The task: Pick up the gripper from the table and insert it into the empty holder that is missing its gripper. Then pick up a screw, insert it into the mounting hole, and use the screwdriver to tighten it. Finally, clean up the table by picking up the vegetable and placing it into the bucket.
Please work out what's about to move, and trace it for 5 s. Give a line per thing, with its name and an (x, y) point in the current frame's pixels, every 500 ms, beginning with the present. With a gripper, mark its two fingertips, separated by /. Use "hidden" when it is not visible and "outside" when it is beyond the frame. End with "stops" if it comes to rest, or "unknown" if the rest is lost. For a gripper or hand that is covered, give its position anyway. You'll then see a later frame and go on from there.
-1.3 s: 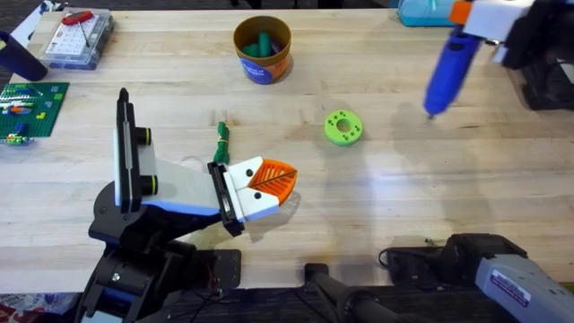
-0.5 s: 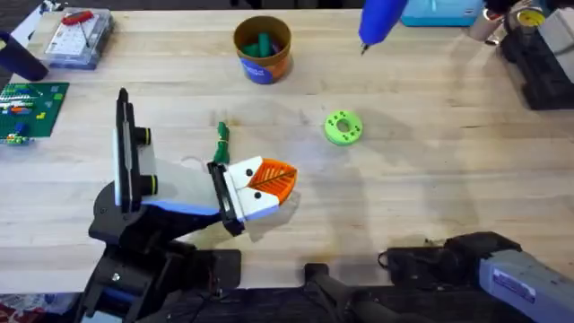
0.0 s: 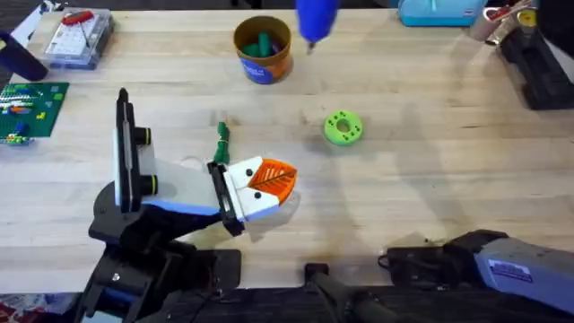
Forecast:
blue electric screwdriver: (317, 4) (290, 26) (263, 47) (242, 66) (232, 75) (222, 79) (219, 81) stops
right gripper: outside outside outside (227, 76)/(197, 19) (215, 93)/(194, 39) (203, 96)/(192, 45) stops

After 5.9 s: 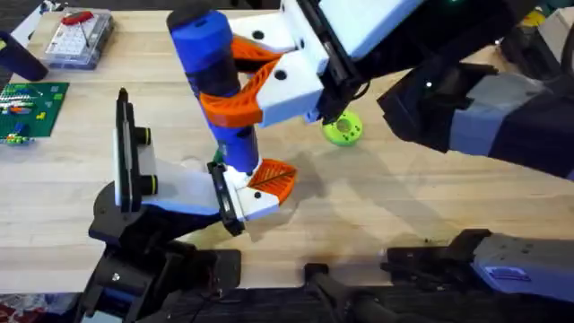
blue electric screwdriver: (219, 85) (219, 87) (220, 89) (220, 90) (219, 89) (219, 88) (220, 89) (216, 59) (217, 17) (273, 29) (378, 40)
right gripper: (201, 96)/(193, 48) (201, 98)/(193, 50) (202, 99)/(194, 52) (202, 99)/(194, 52) (201, 98)/(193, 51) (200, 97)/(193, 51) (201, 99)/(194, 52) (203, 100)/(195, 54) outside (246, 11)/(265, 6) (350, 33)/(366, 20)

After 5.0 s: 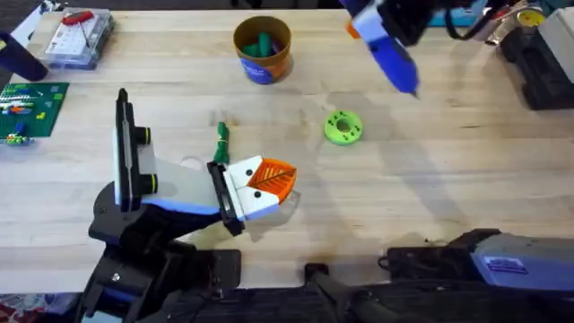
blue electric screwdriver: (378, 40) (427, 74) (423, 84) (420, 95) (418, 101) stops
left gripper: (295, 167)/(296, 170) (295, 167)/(296, 170) (290, 158)/(300, 178) (285, 149)/(305, 186) (263, 128)/(295, 165) (216, 88)/(263, 100) (220, 91)/(243, 100) (222, 96)/(230, 103) (222, 104)/(227, 108) (222, 105)/(226, 109) (220, 107)/(222, 111)
right gripper: (350, 33)/(366, 20) (399, 73)/(414, 57) (397, 85)/(411, 69) (396, 98)/(407, 81) (395, 86)/(410, 64) (396, 38)/(422, 4) (398, 85)/(430, 45) (399, 113)/(435, 70) (398, 113)/(434, 69) (398, 113)/(434, 69) (400, 113)/(441, 72)

